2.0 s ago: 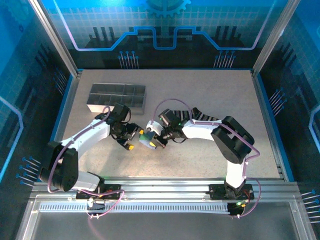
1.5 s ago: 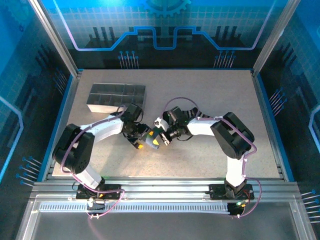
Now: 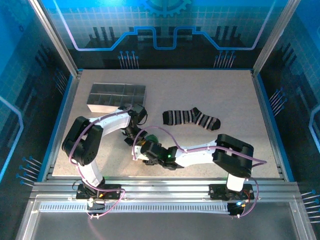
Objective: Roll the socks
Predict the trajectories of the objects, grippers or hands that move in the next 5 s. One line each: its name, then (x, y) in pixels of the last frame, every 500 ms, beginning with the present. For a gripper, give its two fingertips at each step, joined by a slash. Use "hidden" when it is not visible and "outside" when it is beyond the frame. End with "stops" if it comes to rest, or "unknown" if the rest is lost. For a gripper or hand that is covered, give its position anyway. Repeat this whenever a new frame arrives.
robot's left gripper: (141, 149)/(143, 148) (135, 150)/(143, 143) (128, 140)/(136, 128) (141, 145)/(150, 134) (148, 143)/(150, 140) (144, 147)/(145, 146) (142, 146)/(143, 145) (133, 145)/(140, 134) (136, 143)/(142, 132) (144, 144)/(150, 136) (146, 142)/(149, 139)
robot's right gripper: (145, 154)/(146, 145) (147, 147)/(147, 147) (151, 144)/(152, 144) (154, 140)/(155, 140) (155, 141)/(156, 140) (153, 155)/(156, 145) (147, 151)/(149, 145) (148, 144)/(148, 144) (151, 141)/(151, 140) (152, 139)/(152, 139) (153, 140)/(157, 138)

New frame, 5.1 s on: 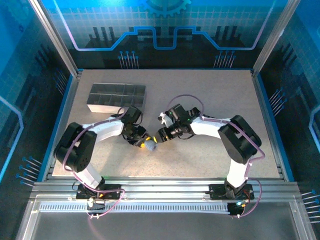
blue and green sock: (150, 145) (147, 147) (146, 148) (143, 145) (139, 129) (138, 107) (133, 97) (130, 98) (131, 98) stops
robot's left gripper: (145, 144)/(148, 141) (142, 148)/(144, 145) (142, 148)/(144, 145) (132, 151)/(142, 139) (117, 131)/(126, 115) (105, 133)/(115, 119) (102, 142)/(113, 129) (100, 146)/(112, 133) (100, 147)/(112, 133) (101, 143)/(112, 130) (99, 134)/(111, 125)
robot's right gripper: (155, 139)/(161, 137) (147, 148)/(156, 145) (143, 149)/(149, 147) (144, 146)/(144, 146) (140, 127)/(140, 127) (139, 107)/(139, 108) (134, 96)/(134, 97) (131, 97)/(132, 98) (134, 100)/(134, 101) (135, 99)/(135, 101) (134, 95)/(136, 102)

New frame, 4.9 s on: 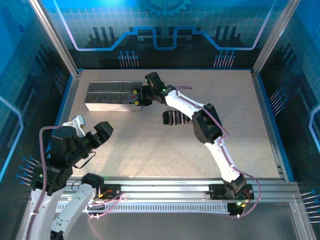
blue and green sock: (134, 98) (134, 99) (133, 94) (135, 100) (137, 102) (138, 101) stops
black striped sock: (191, 119) (191, 119) (191, 119) (191, 119) (191, 119) (191, 119) (191, 119) (189, 121) (176, 130) (171, 134) (168, 131)
robot's left gripper: (99, 134)/(111, 125) (99, 134)/(111, 125) (99, 134)/(111, 125) (99, 134)/(111, 125) (99, 134)/(111, 125) (99, 134)/(111, 125) (105, 135)/(117, 125) (126, 135)/(135, 126) (125, 135)/(134, 126) (138, 137)/(147, 129) (142, 134)/(152, 128)
robot's right gripper: (134, 95)/(136, 102) (136, 97)/(136, 99) (135, 93)/(135, 95) (138, 99)/(138, 101) (139, 98)/(140, 106) (139, 94)/(140, 103) (165, 84)/(175, 92) (174, 117)/(180, 118) (151, 138)/(158, 136) (170, 129)/(179, 129) (164, 117)/(172, 119)

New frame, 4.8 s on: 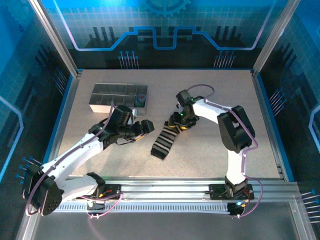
black striped sock: (171, 134) (163, 125) (163, 125) (163, 125) (161, 127) (160, 130) (158, 132) stops
robot's left gripper: (144, 135)/(154, 129) (136, 138)/(146, 131) (132, 145)/(140, 137) (129, 143)/(136, 134) (127, 143)/(134, 134) (128, 146)/(134, 136) (136, 144)/(139, 139) (147, 145)/(149, 143) (148, 147)/(150, 145) (148, 147)/(150, 145) (138, 146)/(145, 137)
robot's right gripper: (172, 126)/(180, 127) (158, 117)/(168, 117) (167, 153)/(166, 139) (164, 149)/(162, 139) (156, 148)/(156, 148) (153, 155)/(153, 154) (154, 148)/(154, 147) (155, 149)/(156, 149) (158, 152)/(161, 146) (157, 158)/(157, 148) (153, 149)/(153, 149)

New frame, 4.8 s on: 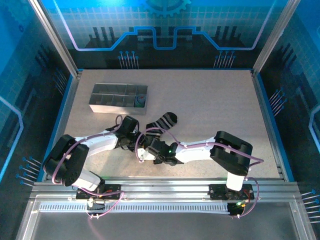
robot's left gripper: (147, 147)/(149, 144) (128, 148)/(134, 138) (135, 154)/(140, 144) (142, 154)/(146, 145) (145, 150)/(145, 150) (143, 152)/(143, 152) (142, 152)/(143, 151) (138, 153)/(142, 145) (135, 151)/(140, 143) (141, 150)/(145, 143) (138, 147)/(143, 138)
robot's right gripper: (154, 151)/(154, 149) (152, 151)/(152, 150) (150, 149)/(150, 149) (151, 149)/(151, 149) (152, 152)/(154, 150) (155, 162)/(155, 151) (149, 152)/(149, 148) (150, 150)/(150, 150) (151, 147)/(151, 147) stops

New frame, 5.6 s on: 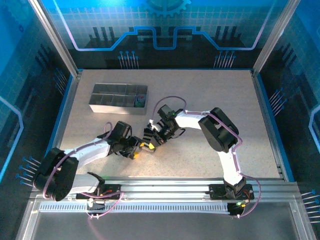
robot's left gripper: (138, 153)/(143, 145) (141, 149)/(145, 142) (141, 150)/(146, 144) (145, 146)/(146, 145) (142, 151)/(143, 149) (143, 151)/(144, 149) (132, 153)/(138, 141) (136, 149)/(141, 141) (142, 150)/(147, 141) (145, 147)/(146, 147) (143, 151)/(144, 150)
robot's right gripper: (152, 148)/(152, 148) (153, 148)/(153, 148) (153, 147)/(153, 147) (156, 150)/(159, 147) (154, 158)/(155, 147) (148, 152)/(148, 149) (147, 150)/(147, 150) (149, 148)/(149, 147) (151, 145)/(151, 145) (152, 147)/(154, 146) (153, 161)/(154, 150)

